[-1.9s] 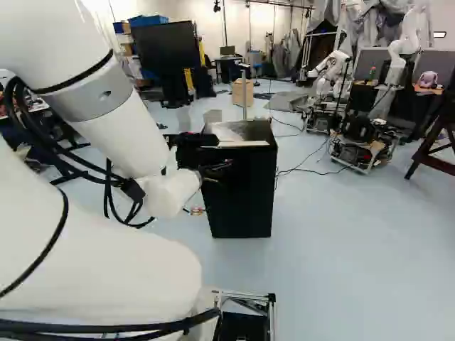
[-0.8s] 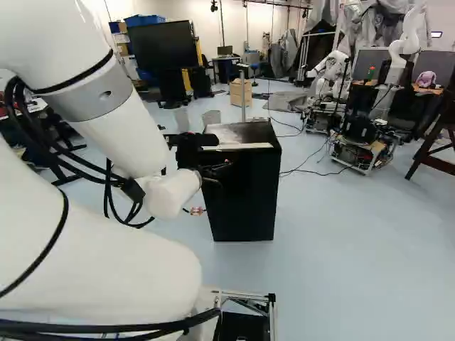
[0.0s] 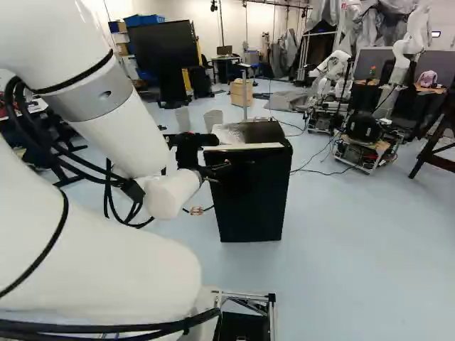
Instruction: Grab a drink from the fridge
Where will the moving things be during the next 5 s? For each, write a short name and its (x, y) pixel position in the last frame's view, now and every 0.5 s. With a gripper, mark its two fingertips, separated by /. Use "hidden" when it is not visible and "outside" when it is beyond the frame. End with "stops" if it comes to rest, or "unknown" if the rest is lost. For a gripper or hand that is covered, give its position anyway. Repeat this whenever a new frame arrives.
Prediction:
black mini fridge door: (250, 194) (257, 195) stops
black gripper with orange fingertips: (197, 156)/(227, 161) (197, 156)/(227, 161) (196, 156)/(225, 160) (196, 157)/(226, 163) (197, 158)/(226, 166) (198, 159)/(227, 169) (199, 163)/(227, 173) (200, 163)/(225, 173) (201, 159)/(224, 170) (202, 154)/(223, 166) (205, 151)/(223, 164)

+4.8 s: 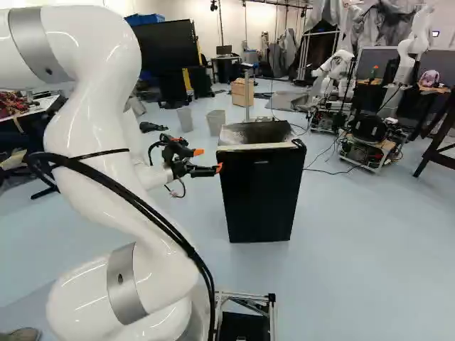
black gripper with orange fingertips: (203, 151)/(223, 164) (206, 151)/(224, 165) (209, 151)/(225, 166) (211, 152)/(227, 167) (212, 153)/(228, 168) (214, 154)/(229, 169) (215, 154)/(230, 169) stops

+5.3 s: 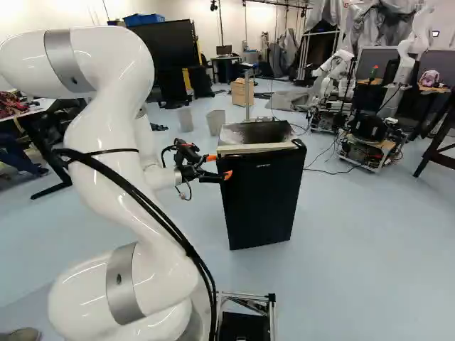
black mini fridge door: (261, 198) (261, 198) (261, 198) (262, 199) (262, 202) (264, 205) (265, 207) (266, 208) stops
black gripper with orange fingertips: (218, 157)/(232, 172) (218, 158)/(233, 173) (218, 159)/(234, 174) (219, 162)/(235, 178) (222, 166)/(240, 183) (224, 174)/(243, 190) (222, 180)/(242, 194) (220, 181)/(240, 195) (223, 180)/(242, 194) (232, 178)/(248, 195) (245, 179)/(259, 199)

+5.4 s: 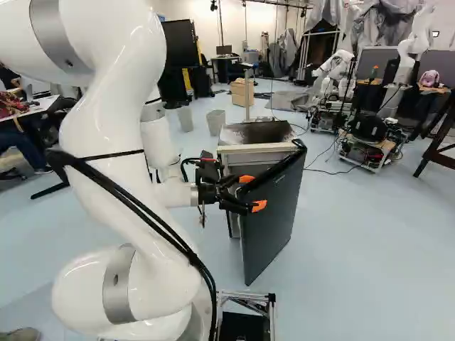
black mini fridge door: (270, 212) (276, 215) (286, 219) (300, 222) (312, 224) (322, 225) stops
black gripper with orange fingertips: (255, 179)/(267, 202) (272, 183)/(280, 210) (291, 188)/(294, 220) (312, 194)/(311, 228) (332, 199)/(327, 235) (354, 201)/(344, 238) (369, 201)/(357, 239) (363, 198)/(358, 236) (347, 189)/(355, 226) (324, 180)/(343, 212) (298, 175)/(321, 201)

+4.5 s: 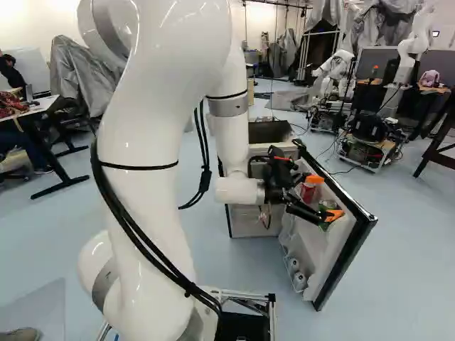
black gripper with orange fingertips: (324, 180)/(343, 212) (298, 175)/(321, 201) (271, 169)/(299, 189) (252, 167)/(282, 179) (237, 167)/(269, 176) (233, 168)/(264, 176) (234, 168)/(266, 177) (240, 168)/(272, 178) (252, 171)/(282, 183) (265, 175)/(292, 189) (275, 177)/(301, 195)

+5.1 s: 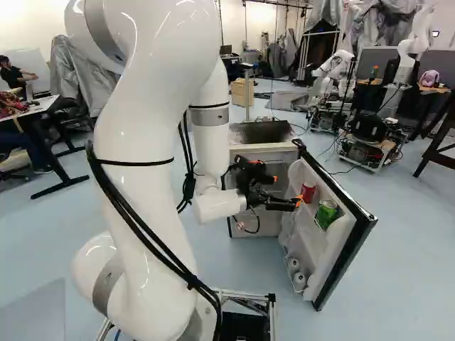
black gripper with orange fingertips: (277, 178)/(302, 196) (279, 179)/(304, 198) (280, 177)/(303, 196) (281, 176)/(302, 195) (281, 174)/(300, 193) (283, 174)/(301, 194) (284, 176)/(302, 198) (285, 175)/(302, 199) (286, 174)/(303, 199) (289, 174)/(306, 200) (292, 174)/(309, 200)

